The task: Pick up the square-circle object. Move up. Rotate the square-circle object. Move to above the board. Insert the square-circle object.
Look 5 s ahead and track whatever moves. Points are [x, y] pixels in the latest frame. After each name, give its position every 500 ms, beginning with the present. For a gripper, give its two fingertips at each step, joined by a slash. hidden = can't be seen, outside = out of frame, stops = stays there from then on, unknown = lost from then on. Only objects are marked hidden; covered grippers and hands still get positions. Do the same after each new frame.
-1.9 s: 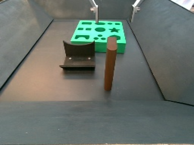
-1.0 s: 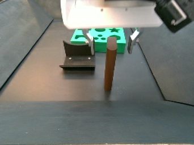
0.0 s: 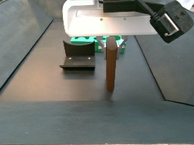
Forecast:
brown two-pronged square-circle peg: [111, 63] [110, 64] [111, 60] [116, 44] [122, 25] [126, 12] [126, 9] [126, 8] [127, 9] [127, 9] [127, 13]
gripper: [104, 58]/[117, 58] [103, 59]/[117, 58] [104, 56]/[118, 56] [106, 42]/[121, 42] [116, 16]/[131, 16] outside outside outside outside/[131, 0] outside/[130, 0] outside/[129, 0]

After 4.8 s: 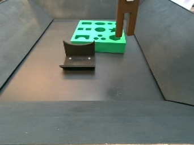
brown two-pronged square-circle peg: [127, 9] [126, 20] [124, 30] [123, 37] [124, 40] [124, 41] [124, 41] [124, 41] [124, 41] [124, 41] [123, 39]
gripper: outside/[129, 0] [125, 0]/[128, 3] [123, 19]/[125, 23] [120, 33]/[122, 37] [119, 23]/[124, 33] [122, 9]/[129, 18] [118, 10]/[133, 19] [115, 11]/[137, 18] [113, 12]/[138, 17] [112, 14]/[139, 15] [112, 20]/[138, 20]

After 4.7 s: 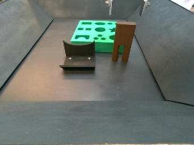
brown two-pronged square-circle peg: [124, 41] [123, 38] [123, 35] [124, 27] [128, 10] [132, 1] [132, 0] hidden hidden hidden [109, 1]
gripper: [112, 14]/[138, 15] [111, 27]/[136, 27] [116, 37]/[127, 37] [119, 23]/[130, 23] [124, 2]/[136, 3] outside outside outside outside outside outside

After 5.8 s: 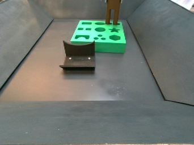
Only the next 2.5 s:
brown two-pronged square-circle peg: [113, 6] [117, 6] [118, 6] [115, 6] [115, 7] [115, 11]
gripper: [109, 2]/[117, 2] [113, 2]/[121, 2] [114, 1]/[122, 2] [111, 1]/[119, 2] [112, 1]/[120, 2] [112, 6]/[119, 6]

